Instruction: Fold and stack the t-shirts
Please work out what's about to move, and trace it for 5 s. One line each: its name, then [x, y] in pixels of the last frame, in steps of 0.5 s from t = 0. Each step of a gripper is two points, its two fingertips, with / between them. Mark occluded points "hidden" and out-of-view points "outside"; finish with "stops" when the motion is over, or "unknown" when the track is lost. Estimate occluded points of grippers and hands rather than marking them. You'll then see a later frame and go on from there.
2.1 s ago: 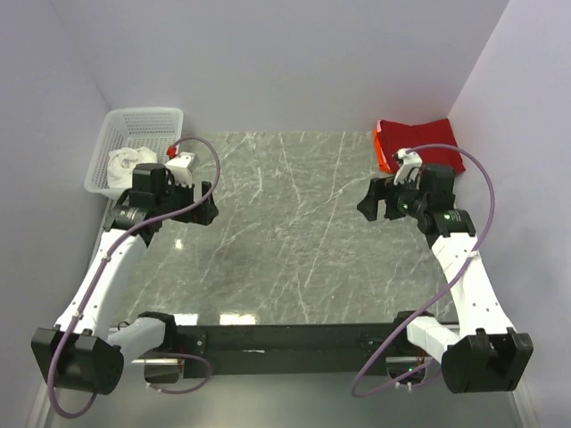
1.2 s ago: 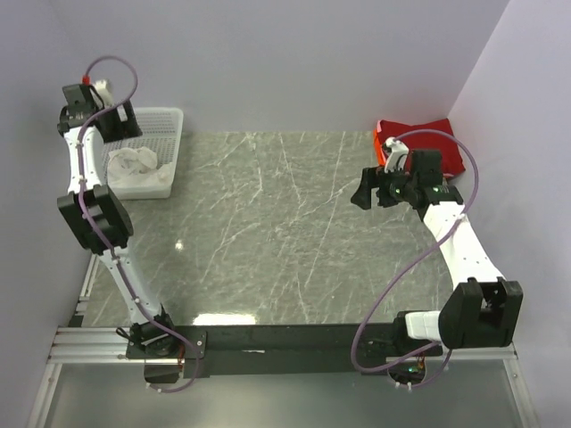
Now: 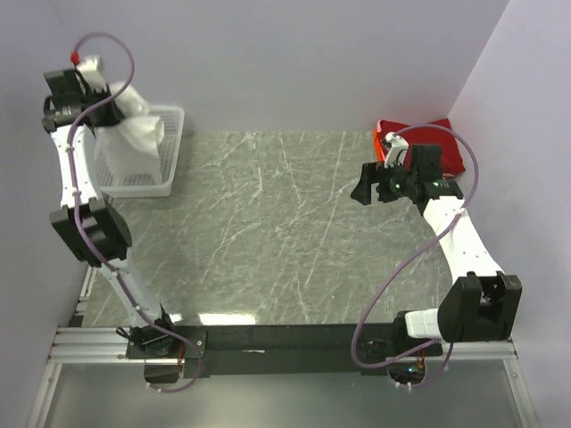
white t-shirt: [131, 138] [233, 125] [259, 239] [261, 249] [261, 249] [263, 244] [272, 214] [274, 190] [267, 205] [260, 219] [261, 213]
robot's left gripper: [124, 116]/[124, 116] [204, 102]/[208, 103] [190, 203]/[206, 206] [232, 240]/[237, 260] [307, 262]/[305, 286] [317, 262]/[317, 273] [327, 189]/[327, 189] [228, 135]/[228, 135] [221, 152]/[221, 152] [215, 144]/[215, 144] [203, 140]/[203, 140]
robot's right gripper: [352, 195]/[375, 190] [354, 196]/[377, 190] [349, 214]/[371, 203] [320, 255]/[332, 247] [344, 224]/[358, 224] [355, 225]/[369, 225] [357, 222]/[371, 222] [348, 219]/[363, 218] [339, 248]/[352, 237] [335, 256]/[340, 247] [338, 236]/[338, 236]

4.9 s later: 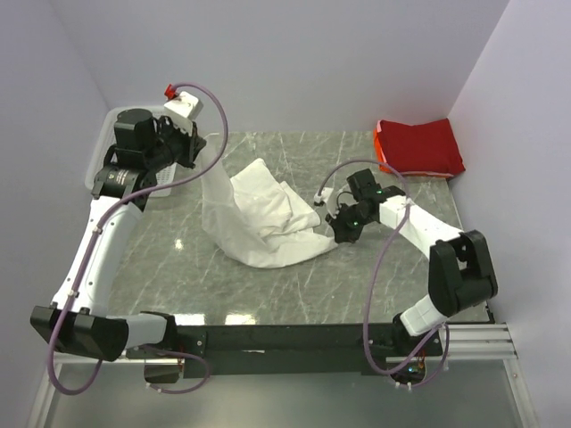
white t-shirt: [260, 218] [277, 177] [318, 156] [317, 157] [299, 161] [300, 239] [295, 276] [290, 260] [291, 227] [291, 226] [291, 234]
robot's left gripper: [205, 141]/[205, 141] [174, 93]/[174, 93] [218, 100]/[218, 100] [188, 91]/[188, 91] [70, 101]/[70, 101] [41, 92]/[41, 92] [192, 168]/[192, 168] [220, 147]/[220, 147] [223, 141]/[223, 141] [222, 153]/[222, 153] [240, 202]/[240, 202]
robot's right gripper: [337, 241]/[337, 241] [389, 151]/[389, 151] [436, 100]/[436, 100] [443, 88]/[443, 88] [513, 110]/[513, 110] [544, 119]/[544, 119] [409, 171]/[409, 171] [391, 168]/[391, 168] [390, 149]/[390, 149] [394, 158]/[394, 158] [398, 161]/[398, 161]

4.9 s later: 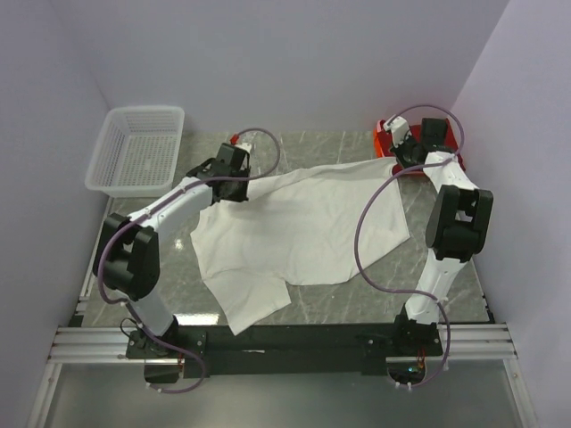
white t-shirt: [291, 234] [291, 236] [291, 238] [291, 238] [291, 238] [289, 241] [284, 246] [283, 247] [283, 247] [284, 248] [287, 249]
robot's left gripper: [242, 195]/[242, 195] [226, 205]/[226, 205] [226, 204]/[226, 204] [210, 209]/[232, 214] [208, 221]/[226, 225] [196, 232]/[213, 236] [191, 230]/[211, 234] [189, 233]/[211, 238] [188, 232]/[210, 237] [187, 225]/[209, 232] [196, 219]/[210, 225]
robot's right gripper: [398, 161]/[398, 161] [403, 165]/[403, 165] [404, 178]/[404, 178] [402, 190]/[415, 178] [385, 206]/[390, 201] [387, 233]/[390, 229] [372, 232]/[378, 224] [360, 249]/[366, 241] [365, 248]/[365, 248] [394, 286]/[394, 286] [387, 253]/[396, 243]

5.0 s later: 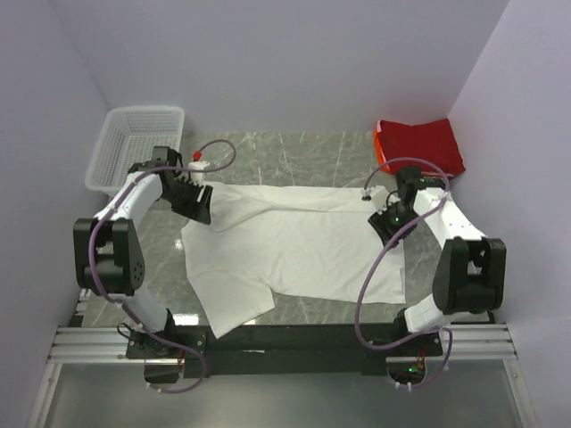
robot's left gripper: [197, 217]/[211, 223] [206, 211]/[217, 214] [209, 220]/[219, 222] [206, 223]/[218, 225] [215, 222]/[215, 222] [215, 207]/[215, 207] [215, 206]/[215, 206] [215, 206]/[215, 206] [213, 205]/[213, 205] [211, 204]/[211, 204] [203, 187]/[203, 187]
robot's right gripper: [386, 249]/[396, 240] [389, 214]/[399, 206] [390, 214]/[401, 204] [390, 213]/[401, 202] [390, 211]/[400, 200] [394, 213]/[398, 206] [396, 211]/[400, 203] [397, 209]/[401, 198] [395, 214]/[398, 203] [398, 205]/[398, 205] [400, 201]/[400, 201]

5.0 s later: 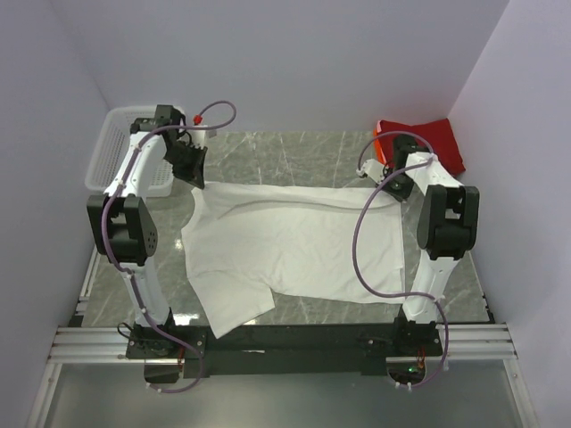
robot's left gripper: [204, 187]/[204, 187] [192, 173]/[192, 173] [187, 191]/[187, 191] [188, 219]/[196, 226] [199, 172]/[207, 174] [195, 175]/[202, 178] [200, 181]/[206, 184] [202, 187]/[202, 187] [199, 182]/[206, 185] [188, 166]/[199, 169] [154, 168]/[169, 166]
robot's right gripper: [400, 201]/[400, 201] [401, 202]/[401, 202] [403, 204]/[403, 204] [399, 230]/[403, 223] [384, 197]/[392, 188] [382, 208]/[389, 200] [385, 207]/[391, 199] [388, 204]/[394, 196] [381, 200]/[388, 192] [330, 175]/[337, 164] [228, 222]/[229, 205]

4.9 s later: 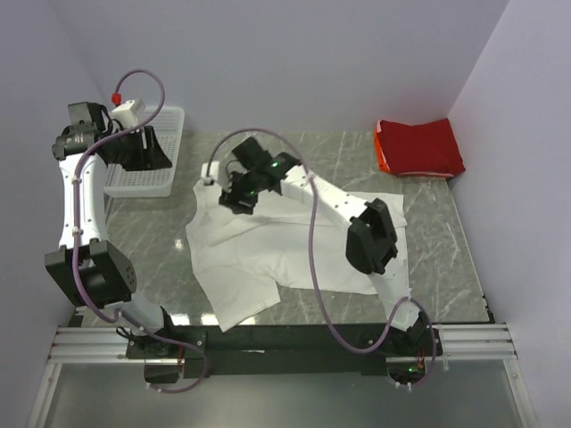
robot's left gripper: [156, 165]/[171, 164] [155, 179]/[170, 176] [155, 182]/[171, 180] [155, 185]/[170, 183] stops
robot's right gripper: [235, 213]/[236, 196] [210, 240]/[211, 223] [207, 249]/[208, 232] [207, 240]/[207, 240] [208, 247]/[208, 239] [206, 247]/[208, 233] [210, 244]/[210, 244] [205, 250]/[207, 231] [211, 254]/[212, 239] [211, 251]/[212, 240] [212, 247]/[212, 241]

